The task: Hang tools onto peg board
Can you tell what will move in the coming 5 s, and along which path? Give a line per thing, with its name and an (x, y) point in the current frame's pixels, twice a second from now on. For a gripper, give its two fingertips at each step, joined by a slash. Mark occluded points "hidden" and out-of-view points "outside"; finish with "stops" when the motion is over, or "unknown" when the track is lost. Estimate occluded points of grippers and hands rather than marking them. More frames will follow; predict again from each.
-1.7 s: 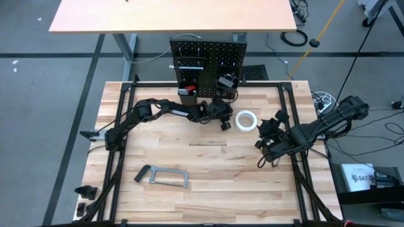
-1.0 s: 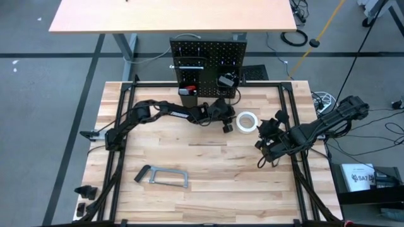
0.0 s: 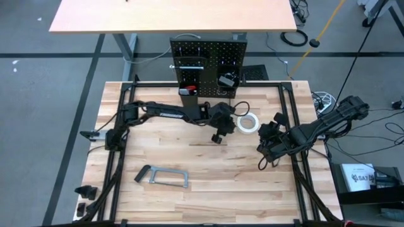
white tape roll: (247, 122) (247, 122) (247, 122) (245, 120) (242, 124) (235, 130) (230, 134) (227, 135) stops
robot's left gripper: (235, 127)/(233, 132) (244, 125)/(243, 130) (240, 131)/(239, 136) (239, 130)/(238, 135) (236, 130)/(235, 135) (228, 135)/(226, 139) (220, 141)/(218, 146) (217, 141)/(214, 145) (220, 135)/(218, 140) (221, 135)/(219, 139) (219, 135)/(214, 145)
robot's right gripper: (259, 131)/(262, 125) (260, 129)/(262, 125) (264, 117)/(264, 117) (262, 116)/(262, 116) (252, 121)/(252, 121) (243, 125)/(243, 125) (235, 128)/(235, 128) (235, 124)/(235, 124) stops

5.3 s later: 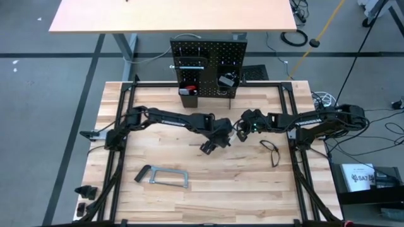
white tape roll: (227, 132) (226, 131) (225, 129) (224, 122) (224, 111) (224, 101) (221, 99) (220, 94) (220, 92) (222, 94) (223, 94)
robot's left gripper: (223, 137)/(217, 146) (222, 132)/(216, 141) (221, 134)/(218, 139) (221, 129)/(220, 131) (223, 119)/(222, 122) (226, 106)/(226, 108) (223, 105)/(222, 107) (218, 96)/(218, 98) (220, 98)/(220, 100) stops
robot's right gripper: (237, 125)/(237, 125) (238, 125)/(238, 125) (240, 123)/(240, 123) (248, 117)/(249, 116) stops

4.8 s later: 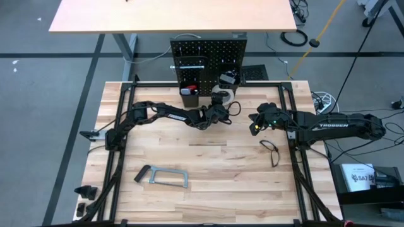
robot's left gripper: (222, 98)/(221, 103) (224, 96)/(224, 102) (222, 98)/(221, 103) (221, 96)/(221, 104) (222, 97)/(221, 105) (224, 101)/(223, 109) (220, 107)/(222, 119) (195, 128)/(198, 140) (174, 155)/(172, 168) (163, 149)/(164, 161) (170, 147)/(169, 160)
robot's right gripper: (249, 116)/(249, 116) (249, 116)/(249, 116) (248, 117)/(249, 117) (248, 118)/(248, 117) (248, 118)/(248, 118) (248, 118)/(248, 118) (248, 119)/(249, 119) (246, 121)/(247, 121) (241, 128)/(241, 128) (234, 138)/(234, 137) (244, 148)/(245, 147)

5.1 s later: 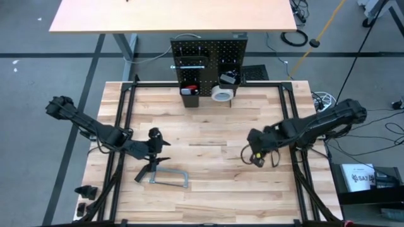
black-framed safety glasses: (271, 153) (271, 153) (271, 153) (271, 153) (271, 153) (271, 153) (271, 153) (271, 154) (267, 154) (253, 146) (229, 127)
robot's right gripper: (252, 151)/(252, 151) (266, 144)/(271, 136) (271, 141)/(276, 134) (267, 143)/(272, 138) (263, 143)/(267, 138) (259, 150)/(263, 144) (263, 150)/(267, 145) (263, 150)/(265, 147) (262, 149)/(262, 149) (247, 143)/(247, 143) (224, 123)/(224, 123)

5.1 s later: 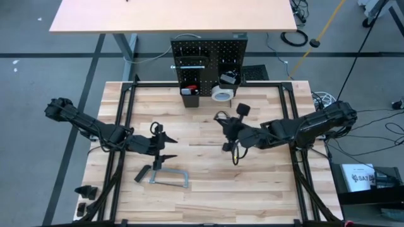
black-framed safety glasses: (224, 123) (205, 104) (197, 83) (194, 81) (192, 79) (189, 78) (189, 78) (190, 79) (190, 80) stops
robot's left gripper: (178, 143)/(177, 156) (175, 137)/(176, 149) stops
robot's right gripper: (219, 120)/(219, 120) (200, 103)/(200, 103) (190, 80)/(190, 80) (188, 73)/(188, 73) (184, 76)/(184, 76) (186, 74)/(186, 74) (185, 75)/(186, 74) (186, 77)/(187, 76) (185, 81)/(188, 77) (183, 84)/(187, 78) (186, 85)/(189, 80)

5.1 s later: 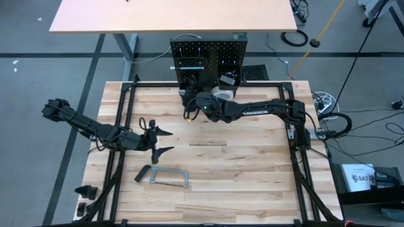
robot's left gripper: (173, 135)/(174, 147) (173, 135)/(174, 147) (173, 135)/(175, 147) (173, 135)/(175, 147) (173, 135)/(175, 147) (173, 135)/(175, 147) (173, 135)/(175, 147) (177, 123)/(178, 135) (180, 97)/(182, 106) (187, 89)/(187, 89) (187, 89)/(187, 89)
robot's right gripper: (187, 86)/(189, 81) (188, 88)/(190, 84) (196, 86)/(198, 83) (192, 92)/(193, 91) (190, 90)/(190, 90) (189, 87)/(189, 87) (187, 88)/(187, 88) (219, 104)/(219, 104) (238, 116)/(238, 116) stops

